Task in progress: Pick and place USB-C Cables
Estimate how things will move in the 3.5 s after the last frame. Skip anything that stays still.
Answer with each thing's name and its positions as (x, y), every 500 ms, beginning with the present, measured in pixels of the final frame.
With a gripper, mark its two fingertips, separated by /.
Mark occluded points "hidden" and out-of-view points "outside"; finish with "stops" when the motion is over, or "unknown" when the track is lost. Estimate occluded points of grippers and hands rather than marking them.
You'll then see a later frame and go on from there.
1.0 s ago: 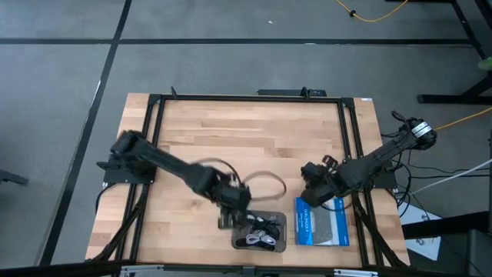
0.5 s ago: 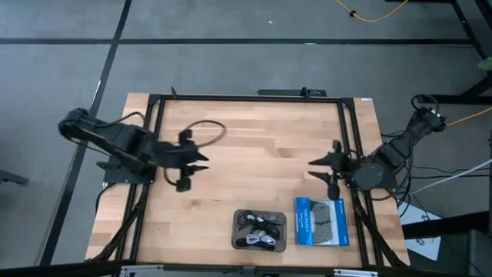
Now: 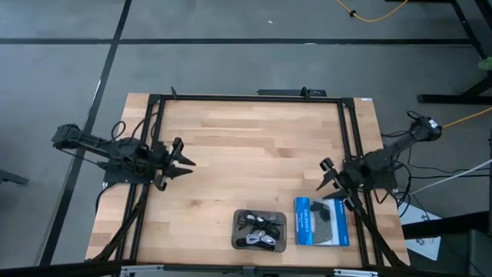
robot's right gripper: (323, 200)/(317, 192) (313, 191)/(308, 183) (308, 184)/(305, 176) (308, 184)/(305, 176) (308, 184)/(305, 176) (308, 185)/(305, 177) (313, 182)/(310, 174) (315, 181)/(311, 173)

